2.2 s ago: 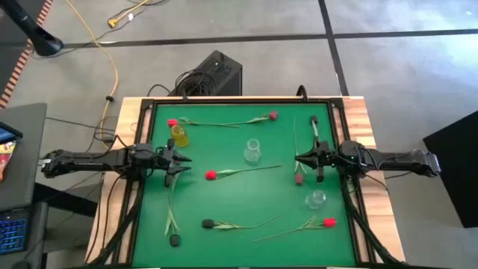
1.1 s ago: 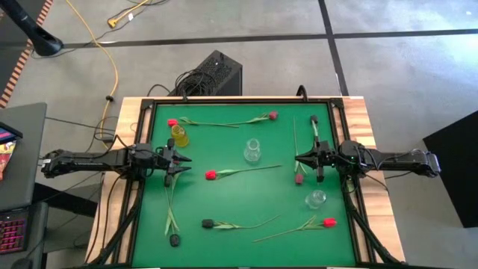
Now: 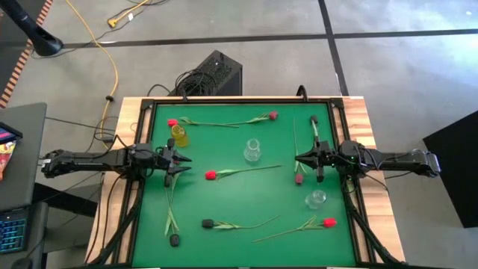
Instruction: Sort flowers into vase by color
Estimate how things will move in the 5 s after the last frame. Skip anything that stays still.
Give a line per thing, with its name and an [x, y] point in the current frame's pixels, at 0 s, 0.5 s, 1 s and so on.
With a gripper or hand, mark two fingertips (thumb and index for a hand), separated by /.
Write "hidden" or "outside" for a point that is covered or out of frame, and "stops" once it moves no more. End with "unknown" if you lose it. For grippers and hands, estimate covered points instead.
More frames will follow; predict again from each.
purple tulip: [173, 190] [173, 190] [173, 190] [173, 190] [173, 190] [173, 190] [173, 190] [176, 188] [190, 178] [192, 156] [186, 126]
black tulip: [170, 212] [170, 212] [170, 212] [170, 212] [170, 212] [170, 212] [170, 212] [171, 212] [176, 212] [180, 211] [182, 211]
robot's left gripper: [192, 162]/[191, 168] [193, 160]/[192, 165] [198, 152]/[199, 157] [185, 165]/[189, 168] [175, 185]/[180, 188] [168, 185]/[176, 190] [169, 186]/[176, 192] [172, 188]/[175, 192] [185, 186]/[185, 186] [204, 144]/[204, 144] [196, 114]/[196, 114]
robot's right gripper: [296, 160]/[295, 158] [296, 159]/[295, 158] [298, 153]/[297, 151] stops

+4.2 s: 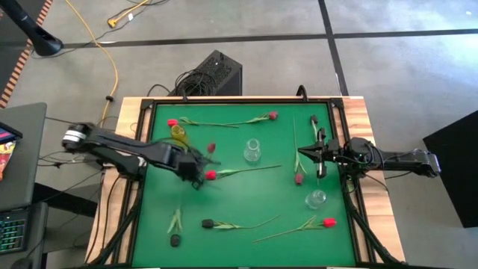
purple tulip: [195, 174] [190, 144] [184, 114] [173, 103] [165, 103] [160, 104] [160, 105] [162, 106] [164, 107] [166, 110] [170, 117]
robot's left gripper: [198, 173]/[198, 173] [200, 128]/[200, 128] [192, 109]/[192, 109] [176, 106]/[176, 106] [170, 104]/[170, 104] [161, 106]/[161, 106] [163, 106]/[163, 106] [165, 108]/[165, 108] [163, 103]/[163, 103] [168, 111]/[168, 111] [171, 116]/[171, 117]

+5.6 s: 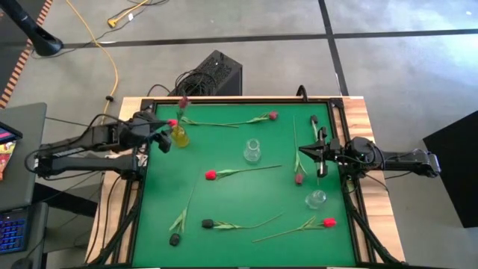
robot's left gripper: [167, 125]/[174, 131] [181, 154]/[184, 160] [195, 172]/[196, 177] [207, 170]/[206, 176] [210, 128]/[209, 136] [195, 70]/[199, 76] [188, 55]/[192, 58] [186, 55]/[189, 58] [179, 67]/[182, 72] [187, 86]/[189, 93] [191, 92]/[193, 98]
robot's right gripper: [299, 149]/[299, 148] [300, 149]/[300, 147] [300, 149]/[300, 147] [300, 149]/[300, 147] [299, 149]/[300, 147] [299, 149]/[300, 147] [299, 149]/[299, 147] [299, 145]/[299, 143] [301, 137]/[302, 135] [300, 132]/[302, 126] [313, 138]/[318, 133]

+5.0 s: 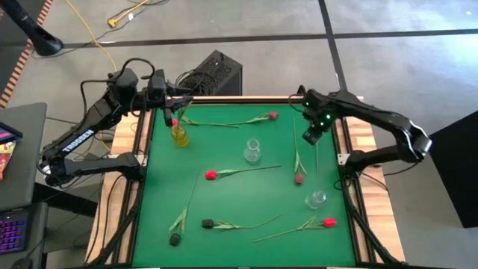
purple tulip: [297, 153] [297, 153] [297, 153] [297, 153] [298, 153] [299, 152] [293, 149] [282, 142] [259, 131] [254, 129] [253, 120]
robot's left gripper: [191, 92]/[193, 98] [191, 94]/[193, 101] [191, 96]/[193, 103] [191, 96]/[193, 103] [191, 97]/[193, 104] [191, 97]/[193, 104] [193, 101]/[193, 108] [198, 112]/[196, 120] [221, 132]/[220, 140] [241, 139]/[239, 147] [243, 130]/[243, 138]
robot's right gripper: [313, 138]/[318, 133] [305, 139]/[310, 135] [308, 155]/[303, 149] [303, 153]/[295, 150] [303, 154]/[296, 152] [298, 156]/[298, 156] [294, 159]/[293, 159] [271, 147]/[271, 147] [256, 139]/[256, 139] [250, 135]/[250, 134] [250, 125]/[250, 125]

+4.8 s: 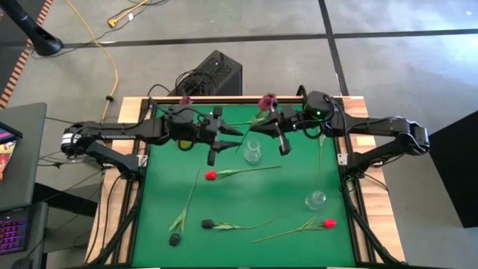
purple tulip: [254, 122] [252, 118] [245, 119] [236, 109] [202, 96] [164, 86] [155, 88] [160, 92] [166, 96] [170, 102] [176, 111]
robot's left gripper: [243, 134]/[242, 142] [242, 128]/[243, 136] [242, 129]/[242, 133] [240, 127]/[240, 127] [206, 113]/[206, 113] [164, 96]/[164, 96] [166, 99]/[166, 99] [171, 104]/[171, 104] [174, 109]/[174, 109] [175, 113]/[175, 113] [174, 113]/[178, 116]
robot's right gripper: [250, 129]/[250, 128] [249, 122]/[249, 121] [242, 122]/[242, 121] [242, 126]/[242, 121] [245, 139]/[244, 126] [246, 141]/[244, 128] stops

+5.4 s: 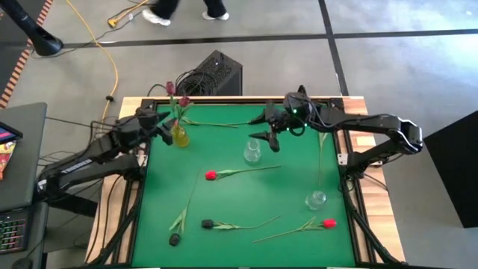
purple tulip: [245, 121] [245, 121] [245, 121] [245, 121] [246, 118] [249, 113] [252, 96] [252, 98] [249, 113] [247, 119] [247, 121]
hand on the right: outside outside [293, 262]/[298, 256] [289, 261]/[289, 250] [289, 261]/[285, 247] [293, 261]/[291, 249] outside outside outside outside outside
robot's left gripper: [171, 113]/[177, 118] [174, 115]/[179, 120] [175, 118]/[179, 124] [175, 118]/[179, 125] [175, 120]/[179, 127] [180, 125]/[182, 132] [183, 135]/[181, 144] [198, 140]/[197, 150] [225, 140]/[226, 148] [235, 121]/[234, 127] [232, 113]/[231, 119]
robot's right gripper: [249, 135]/[249, 123] [257, 104]/[262, 98] [256, 117]/[258, 109] [258, 126]/[256, 117] [264, 124]/[264, 115] [266, 117]/[266, 117] [268, 98]/[268, 98] [270, 103]/[270, 102] [269, 122]/[270, 121] [268, 126]/[269, 125] [269, 127]/[269, 126]

